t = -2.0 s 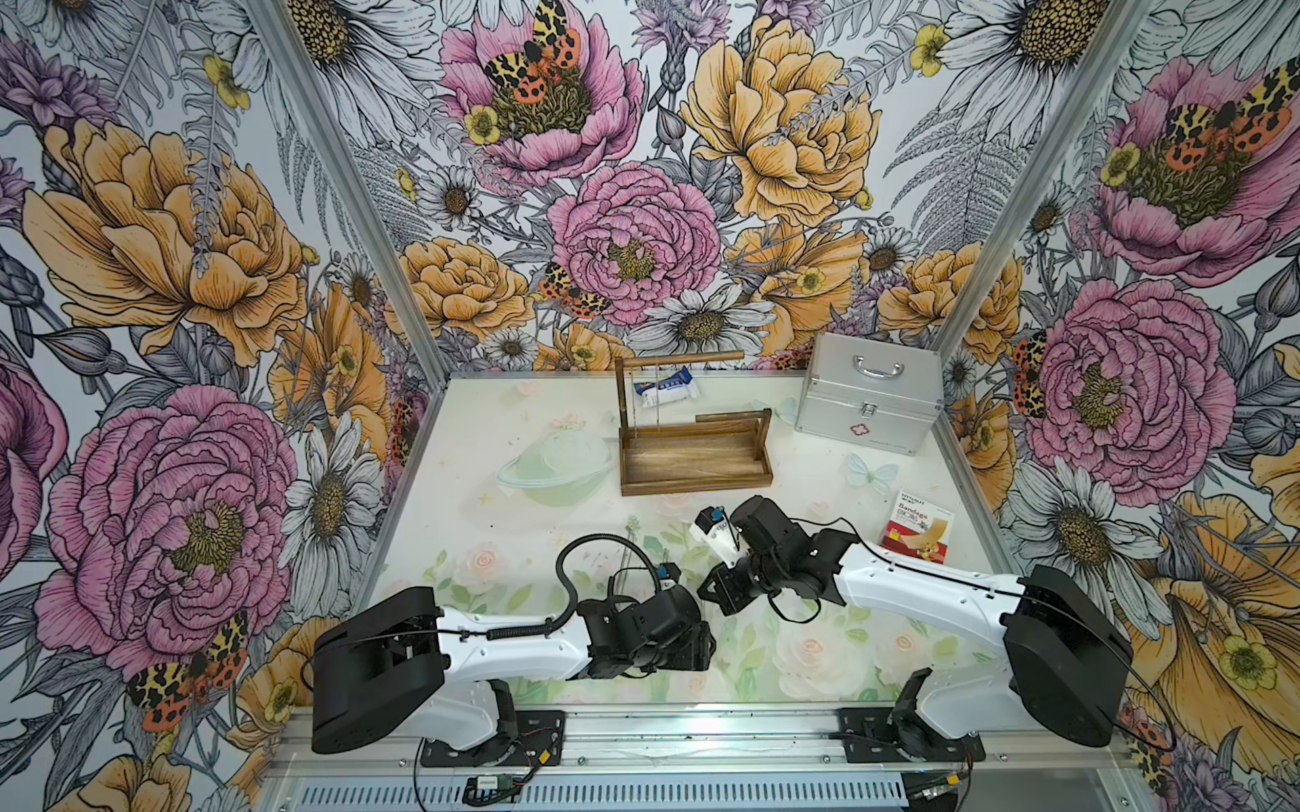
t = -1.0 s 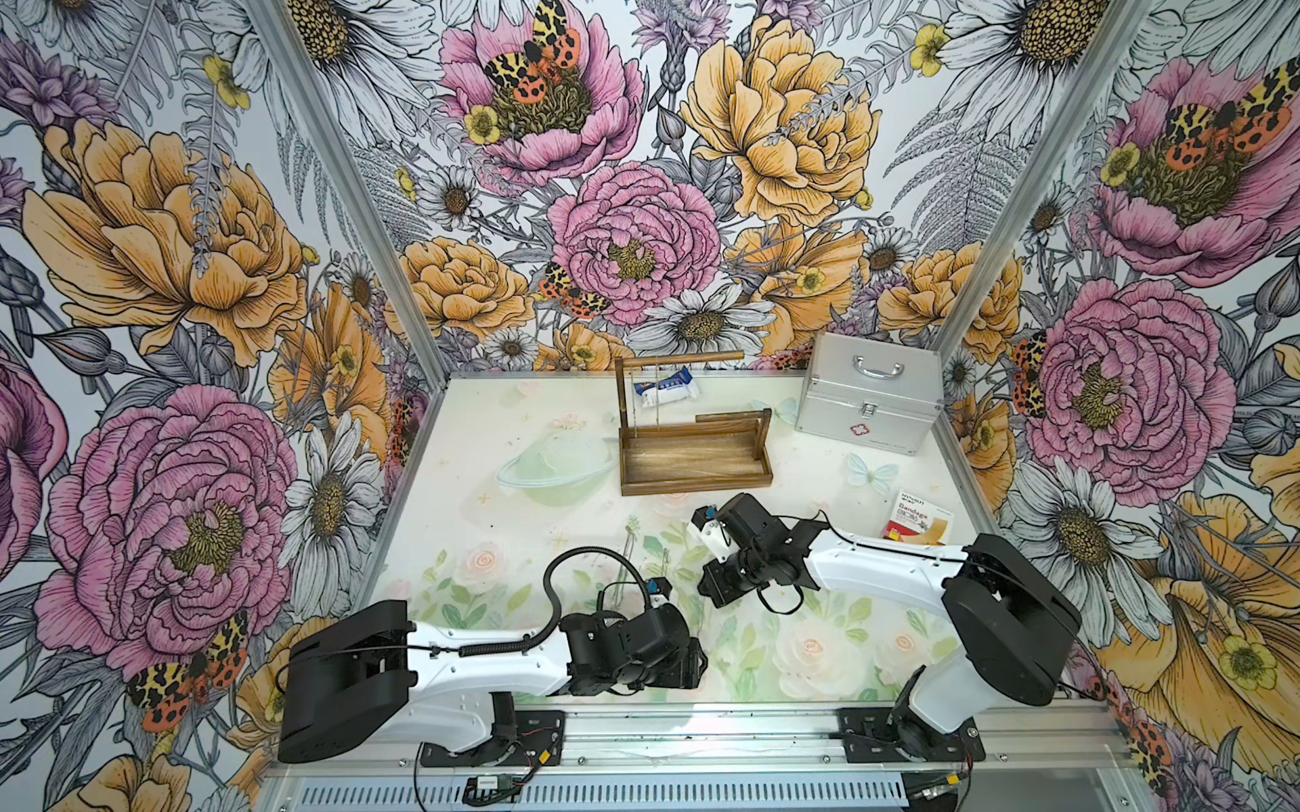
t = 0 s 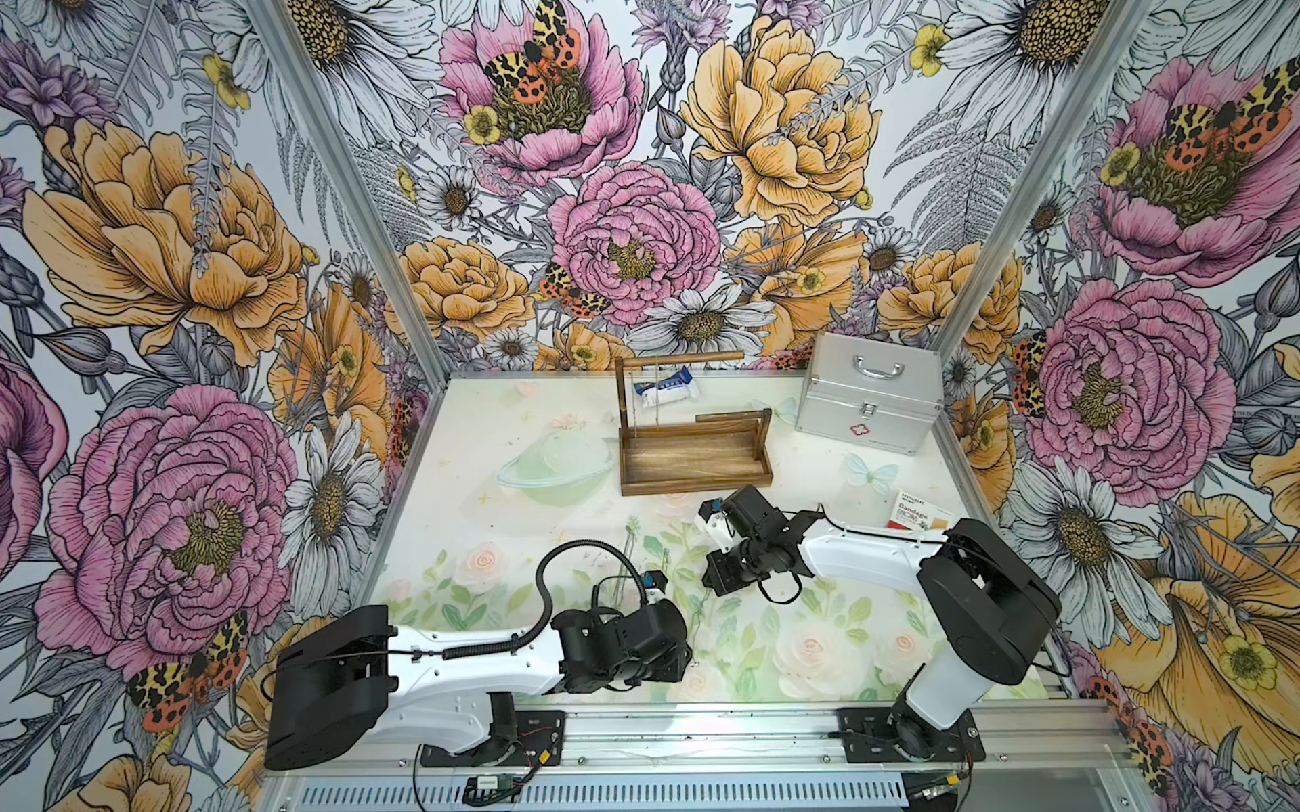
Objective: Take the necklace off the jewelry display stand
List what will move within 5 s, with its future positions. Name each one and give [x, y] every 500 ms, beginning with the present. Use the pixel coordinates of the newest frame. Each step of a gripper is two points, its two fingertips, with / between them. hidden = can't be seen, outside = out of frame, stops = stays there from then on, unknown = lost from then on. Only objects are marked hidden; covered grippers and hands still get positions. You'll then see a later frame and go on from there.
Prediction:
robot's left gripper: [672, 654]/[690, 655] [699, 645]/[700, 645] [694, 650]/[695, 650] [694, 661]/[695, 661] [695, 671]/[696, 671] [693, 670]/[693, 670] [687, 667]/[688, 667] stops
robot's right gripper: [705, 582]/[706, 582] [703, 575]/[704, 575] [697, 566]/[698, 566] [696, 559]/[696, 559] [693, 557]/[693, 556] [691, 559]/[692, 559] [690, 558]/[690, 558] [688, 558]/[691, 557] [683, 556]/[691, 554] [681, 551]/[693, 549] [683, 554]/[702, 552]

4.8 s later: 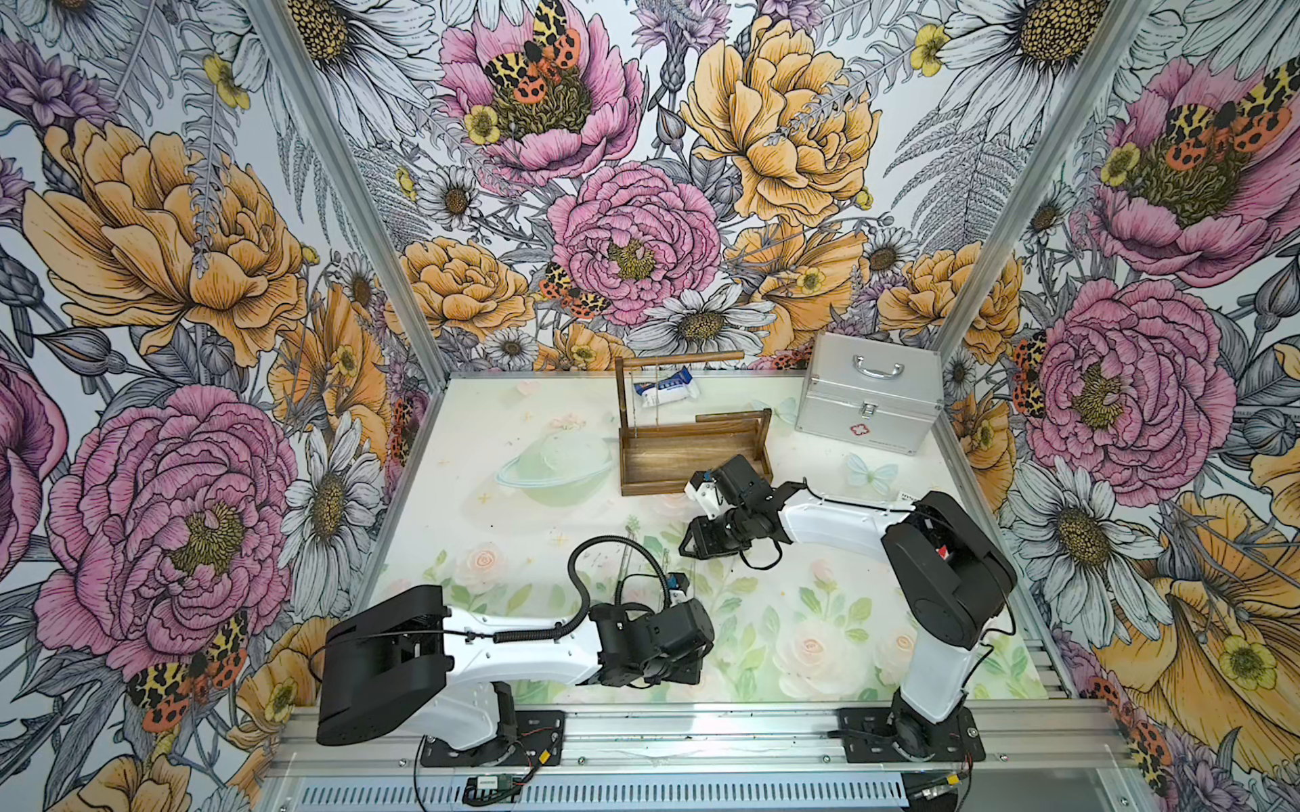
robot's left gripper: [688, 657]/[697, 658] [688, 657]/[697, 658] [686, 660]/[693, 661] [685, 662]/[691, 663] [689, 656]/[699, 658] [690, 635]/[697, 636] [695, 646]/[698, 646] [692, 649]/[698, 650] [705, 638]/[715, 639] [687, 589]/[710, 591] [604, 543]/[649, 537]
robot's right gripper: [681, 551]/[695, 549] [683, 550]/[706, 547] [685, 548]/[712, 542] [687, 551]/[715, 544] [687, 552]/[720, 542] [687, 551]/[719, 542] [687, 551]/[720, 541] [696, 540]/[728, 532] [710, 508]/[744, 501] [747, 478]/[772, 476] [719, 419]/[729, 419]

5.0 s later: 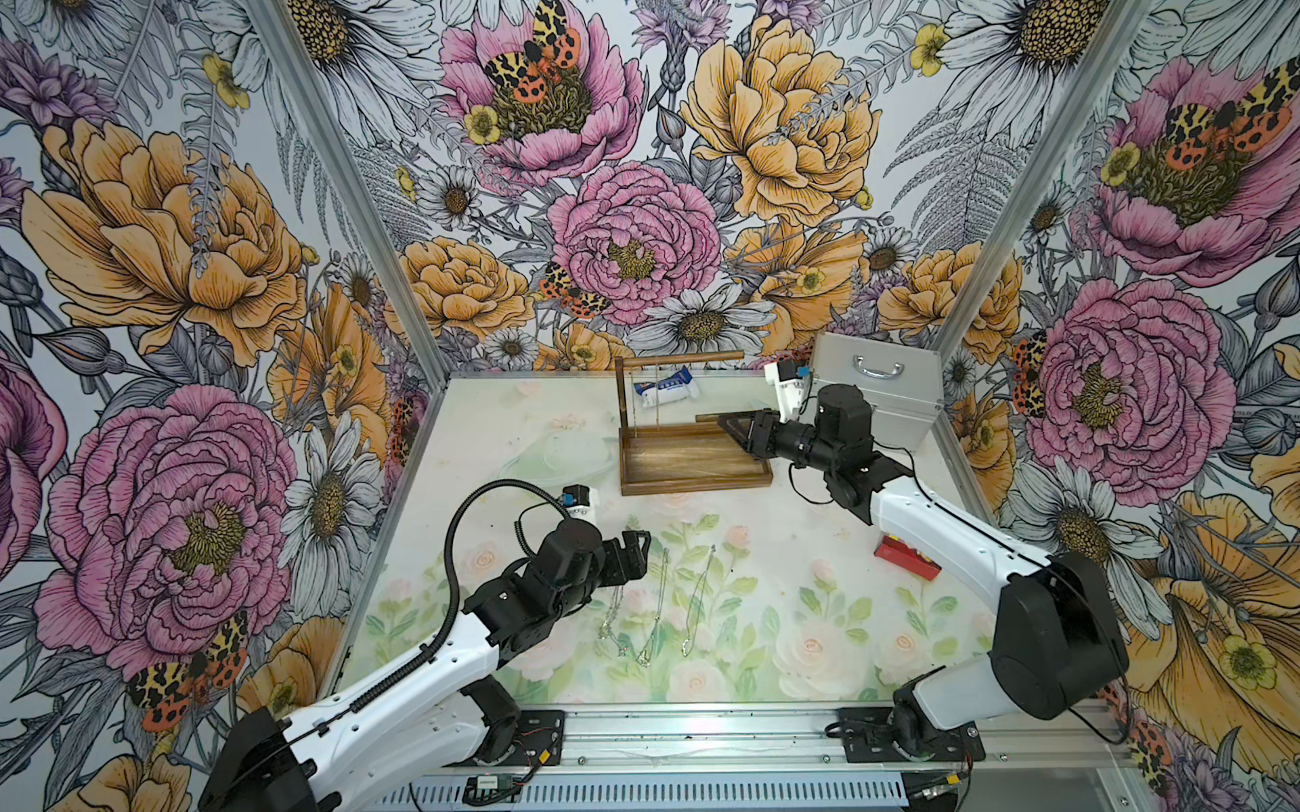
thin chain necklace with pendant: [656, 398] [656, 398] [656, 398] [656, 398] [656, 398] [658, 400] [665, 403] [687, 404] [724, 399] [761, 395] [792, 387]
robot's left gripper: [604, 543]/[649, 537] [581, 548]/[622, 534] stops
robot's right gripper: [719, 419]/[729, 419] [665, 370]/[675, 371] [655, 374]/[665, 375] [653, 376]/[661, 376] [655, 372]/[659, 373] [657, 372]/[658, 372] [667, 371]/[668, 371] [698, 371]/[698, 371] [737, 359]/[737, 359] [768, 358]/[769, 358] [799, 343]/[800, 343]

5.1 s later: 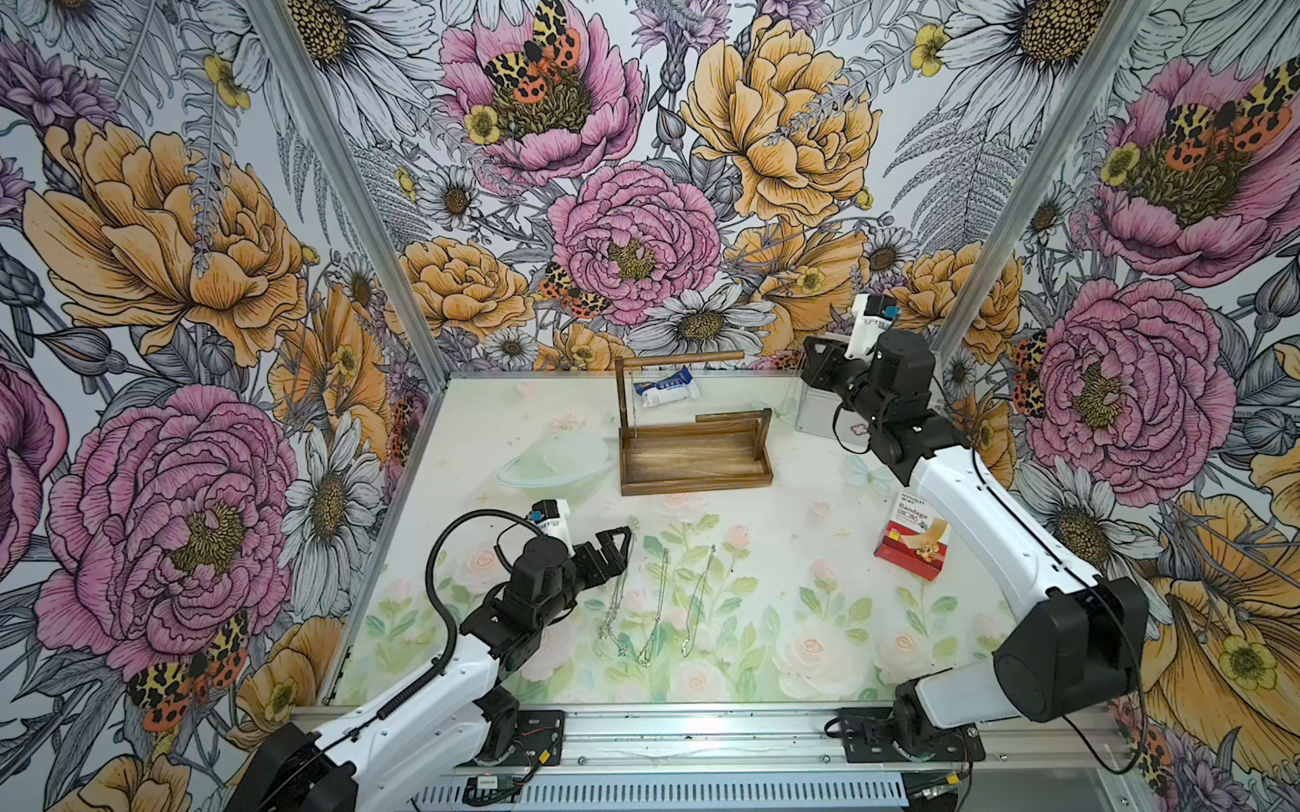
thin chain necklace with pendant: [798, 386] [821, 400] [807, 464] [772, 513] [769, 543] stops
robot's left gripper: [590, 546]/[628, 532] [590, 545]/[627, 530] [608, 541]/[647, 535] [688, 538]/[728, 554] [723, 542]/[759, 566] [752, 536]/[777, 555] [760, 535]/[780, 549] [765, 547]/[780, 557] [772, 560]/[781, 566] [774, 562]/[779, 566] [776, 576]/[776, 576]
robot's right gripper: [806, 340]/[807, 341] [827, 354]/[828, 354] [821, 418]/[821, 418] [788, 482]/[789, 482] [774, 510]/[775, 510] [771, 515]/[771, 514] [769, 517]/[770, 517] [771, 516]/[772, 516] [774, 515]/[775, 514] stops

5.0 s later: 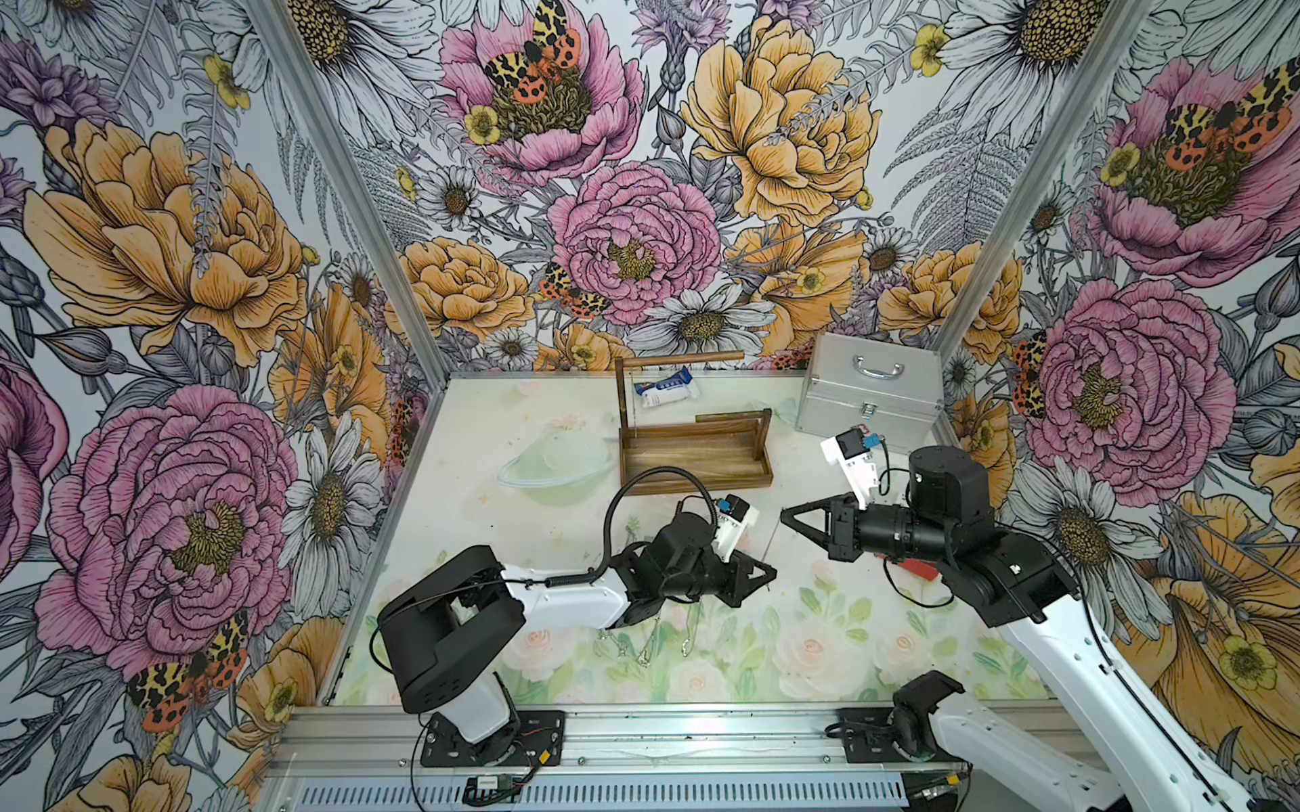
thin chain necklace with pendant: [770, 546] [764, 574] [754, 603] [737, 611] stops
robot's left gripper: [776, 576]/[776, 576] [761, 617]/[762, 617] [745, 655]/[746, 655] [731, 664]/[732, 664] [730, 665]/[731, 665] [726, 664]/[734, 665] [714, 660]/[733, 665] [726, 661]/[733, 663] stops
robot's right gripper: [781, 516]/[782, 516] [781, 534]/[782, 534] [770, 561]/[771, 561] [747, 565]/[747, 565] [742, 568]/[743, 568] [740, 573]/[741, 573] [738, 571]/[739, 571] [739, 574]/[740, 574] [737, 572]/[738, 572] stops

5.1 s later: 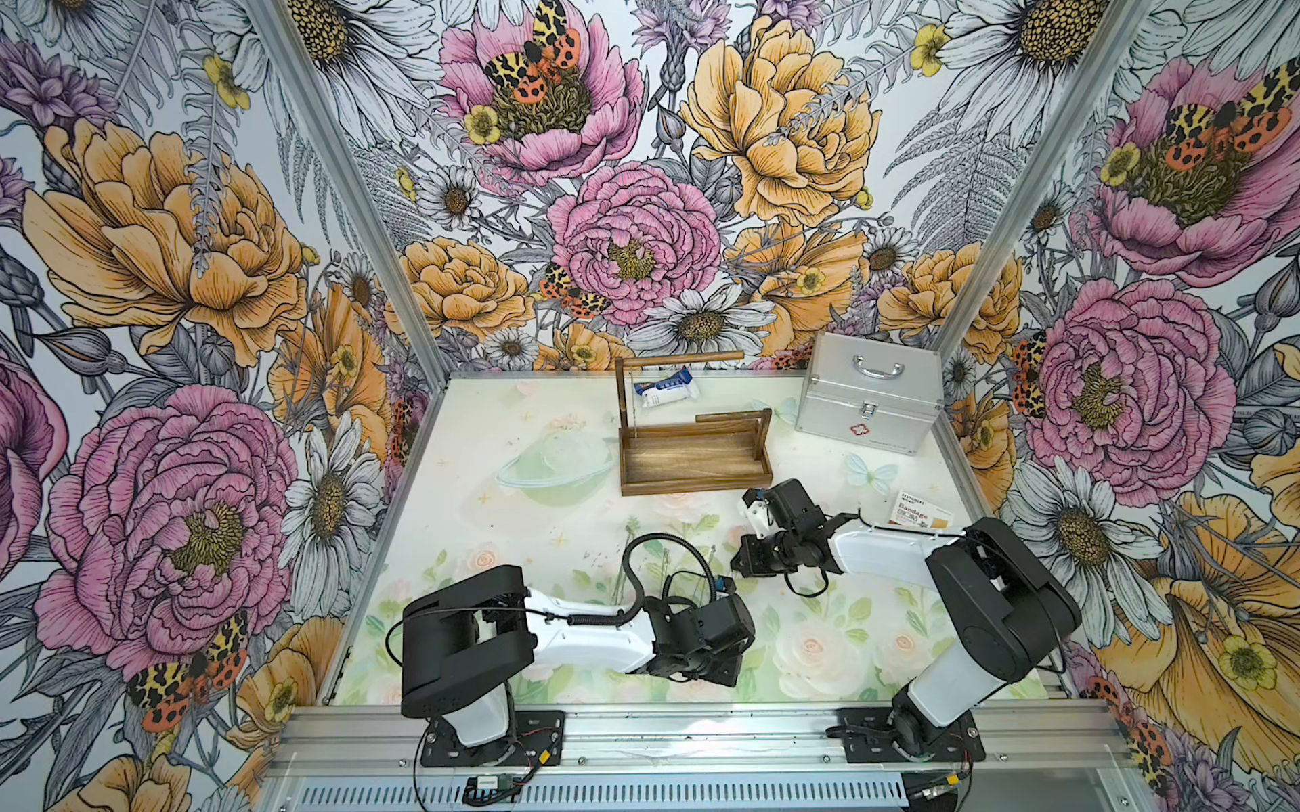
robot's left gripper: [729, 665]/[732, 666] [729, 665]/[734, 667] [732, 644]/[743, 648] [740, 647]/[742, 647] [734, 656]/[738, 657] [732, 666]/[736, 668] [733, 668]/[737, 669] [733, 669]/[737, 671] [733, 669]/[737, 671] [727, 671]/[733, 673] [740, 638]/[757, 645]
robot's right gripper: [733, 565]/[734, 565] [732, 561]/[733, 561] [732, 561]/[733, 561] [732, 561]/[733, 561] [732, 561]/[733, 561] [731, 558]/[732, 558] [730, 558]/[731, 558] [731, 552]/[737, 553] [733, 542]/[739, 543] [744, 539]/[750, 540] [771, 525]/[780, 526]

